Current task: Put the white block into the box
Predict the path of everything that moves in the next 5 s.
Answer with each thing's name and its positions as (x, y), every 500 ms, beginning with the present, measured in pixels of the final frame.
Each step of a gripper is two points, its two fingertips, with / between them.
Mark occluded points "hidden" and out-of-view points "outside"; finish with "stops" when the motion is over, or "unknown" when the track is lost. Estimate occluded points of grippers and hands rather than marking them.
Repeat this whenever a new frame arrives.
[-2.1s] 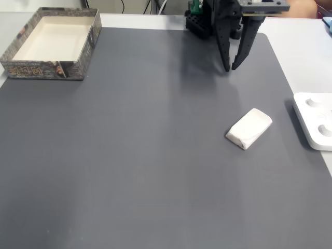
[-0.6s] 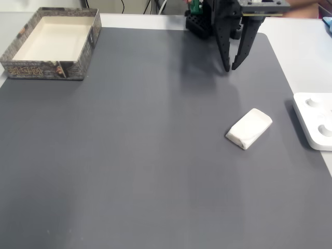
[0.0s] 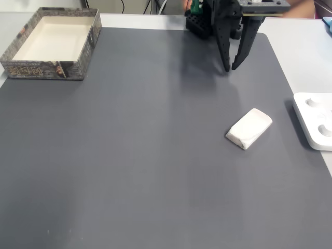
black robot gripper: (227, 71)/(233, 69) (227, 71)/(233, 69) (227, 71)/(233, 69) (225, 63)/(231, 61) (226, 53)/(233, 51) (225, 64)/(232, 62) (238, 89)/(245, 87) (250, 104)/(257, 103) (258, 114)/(266, 114) (260, 113)/(267, 114) (256, 108)/(262, 110)

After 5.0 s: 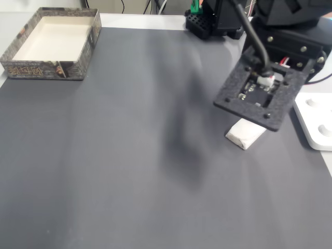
black robot gripper: (256, 108)/(262, 110) (254, 108)/(261, 111) (252, 109)/(259, 112) (249, 109)/(256, 113) (242, 108)/(257, 115) (237, 105)/(282, 128) (237, 110)/(281, 131) (237, 116)/(280, 137) (237, 119)/(278, 141) (238, 122)/(277, 144) (238, 123)/(274, 145)

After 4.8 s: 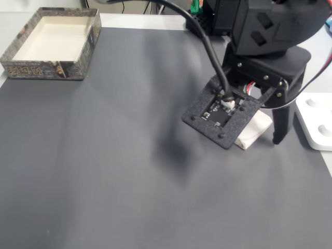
white block: (249, 129) (249, 129) (249, 129) (248, 128) (247, 127) (231, 76) (165, 27) (103, 6) (66, 11) (53, 19) (51, 21)
black robot gripper: (238, 122)/(275, 144) (238, 125)/(271, 146) (238, 125)/(268, 145) (239, 124)/(263, 140) (241, 123)/(258, 135) (222, 66)/(242, 84) (156, 17)/(171, 34) (94, 3)/(106, 12) (58, 5)/(69, 17) (45, 12)/(59, 26) (40, 16)/(63, 25)

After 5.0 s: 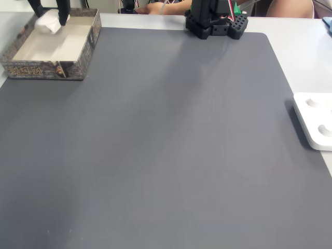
white block: (51, 21) (53, 29) (56, 44) (54, 47) stops
black robot gripper: (40, 16)/(63, 25) (43, 26)/(65, 32) (45, 41)/(68, 45) (44, 40)/(72, 43) (53, 25)/(80, 30) (63, 9)/(89, 16) (68, 0)/(94, 8) outside outside (223, 66)/(229, 64) (222, 70)/(228, 69)

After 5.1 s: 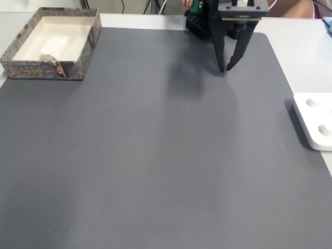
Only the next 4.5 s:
black robot gripper: (222, 72)/(228, 70) (224, 71)/(230, 70) (222, 71)/(229, 69) (221, 71)/(227, 69) (225, 71)/(231, 69) (229, 71)/(235, 69) (231, 71)/(238, 69) stops

